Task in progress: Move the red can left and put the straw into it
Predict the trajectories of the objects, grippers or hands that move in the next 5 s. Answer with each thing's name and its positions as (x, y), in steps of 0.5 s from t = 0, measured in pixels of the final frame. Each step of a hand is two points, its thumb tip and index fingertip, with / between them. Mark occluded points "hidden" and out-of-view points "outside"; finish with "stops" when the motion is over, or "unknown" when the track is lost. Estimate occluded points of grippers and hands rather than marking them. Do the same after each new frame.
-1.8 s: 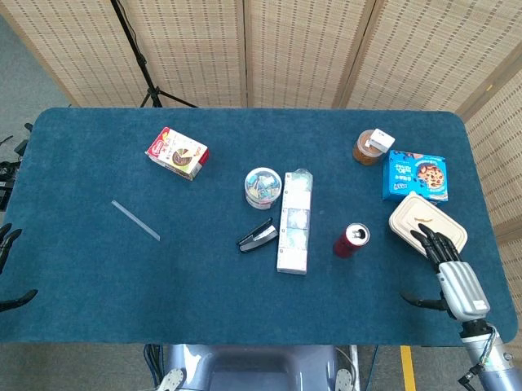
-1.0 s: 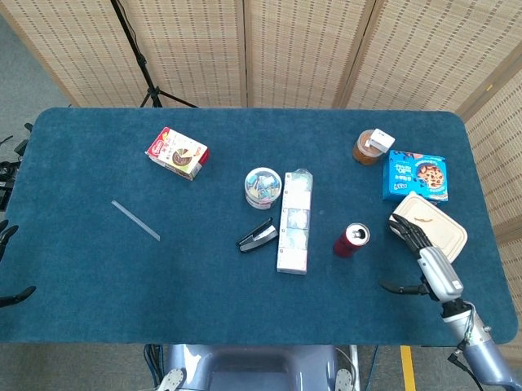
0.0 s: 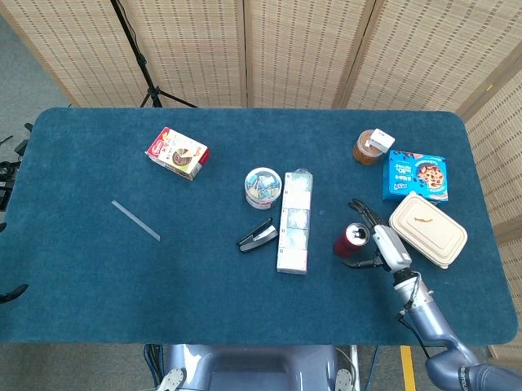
red can: (351, 240) (352, 243) (343, 239) (303, 234) (242, 257) (224, 278) (211, 284) (211, 283) stops
right robot hand: (342, 261)/(348, 204) (343, 253)/(344, 217) (337, 241)/(339, 221) (294, 242)/(293, 218) (236, 267)/(228, 243) (219, 289)/(204, 266) (206, 295)/(191, 273) (205, 294)/(192, 273) (207, 287)/(191, 269) stops

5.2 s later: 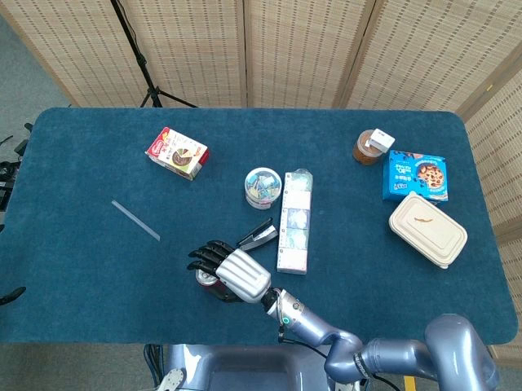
left robot hand: (25, 288)/(4, 226) (25, 288)/(4, 226) (30, 282)/(11, 220) (67, 256)/(63, 199) (123, 248)/(134, 198) (148, 243)/(162, 196) (160, 234)/(175, 187) (168, 215)/(179, 167) (143, 213)/(149, 164) (121, 216)/(124, 167) (119, 218)/(124, 174)
right robot hand: (207, 288)/(187, 268) (210, 289)/(185, 266) (249, 279)/(216, 230) (357, 271)/(345, 215) (393, 290)/(399, 235) (399, 287)/(402, 228) (401, 284)/(405, 225) (401, 283)/(406, 224) (398, 286)/(403, 226) (394, 289)/(398, 228) (394, 288)/(398, 228)

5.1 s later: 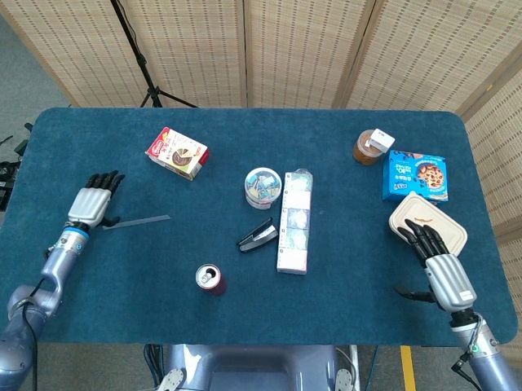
translucent straw: (136, 222) (137, 229) (137, 227) (137, 228) (137, 226) (135, 223) (131, 214) (128, 212) (128, 213) (141, 221) (155, 229)
left robot hand: (120, 218)/(125, 175) (121, 228)/(130, 179) (129, 226)/(141, 177) (157, 223)/(170, 175) (169, 222)/(182, 175) (160, 218)/(171, 170) (137, 214)/(144, 166) (107, 218)/(110, 168) (104, 223)/(108, 177) (133, 226)/(143, 179) (139, 235)/(157, 191)
right robot hand: (394, 288)/(398, 228) (396, 287)/(400, 226) (396, 286)/(400, 226) (398, 285)/(403, 225) (401, 283)/(408, 223) (400, 283)/(407, 223) (399, 286)/(404, 225) (395, 288)/(399, 227) (394, 288)/(398, 228) (397, 288)/(401, 226) (398, 286)/(405, 225)

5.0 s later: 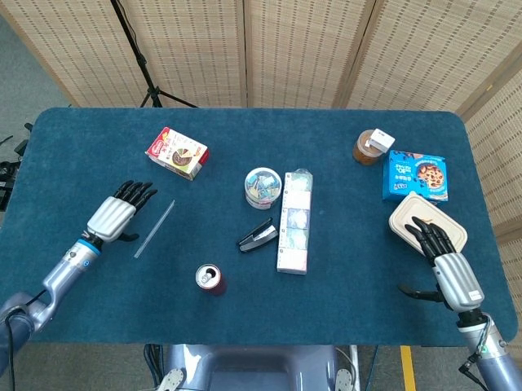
translucent straw: (155, 229) (157, 231) (157, 231) (157, 231) (157, 231) (156, 231) (146, 231) (148, 231) (158, 233) (161, 241) (171, 259)
left robot hand: (139, 235)/(157, 191) (137, 244)/(159, 218) (141, 247)/(157, 237) (144, 248)/(157, 242) (148, 247)/(160, 243) (148, 247)/(158, 245) (147, 247)/(157, 245) (149, 244)/(158, 241) (148, 244)/(150, 239) (144, 252)/(145, 247) (154, 266)/(157, 260)

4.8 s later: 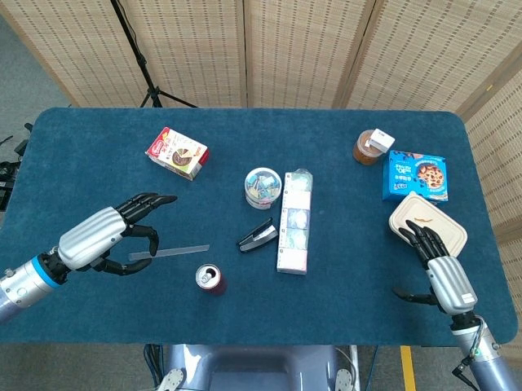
translucent straw: (169, 253) (175, 268) (175, 270) (176, 270) (177, 270) (179, 272) (183, 270) (190, 268) (189, 263) stops
left robot hand: (151, 261)/(153, 254) (159, 275)/(162, 269) (160, 276)/(162, 270) (160, 276)/(163, 271) (162, 276)/(164, 271) (164, 277)/(167, 272) (168, 275)/(170, 270) (175, 273)/(179, 268) (184, 267)/(210, 240) (158, 253)/(184, 204) (165, 250)/(190, 203)

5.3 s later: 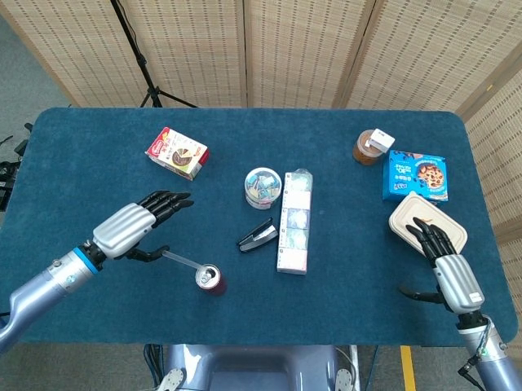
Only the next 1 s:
translucent straw: (189, 263) (207, 272) (212, 275)
left robot hand: (169, 248)/(193, 203) (189, 251)/(215, 206) (167, 239)/(187, 192)

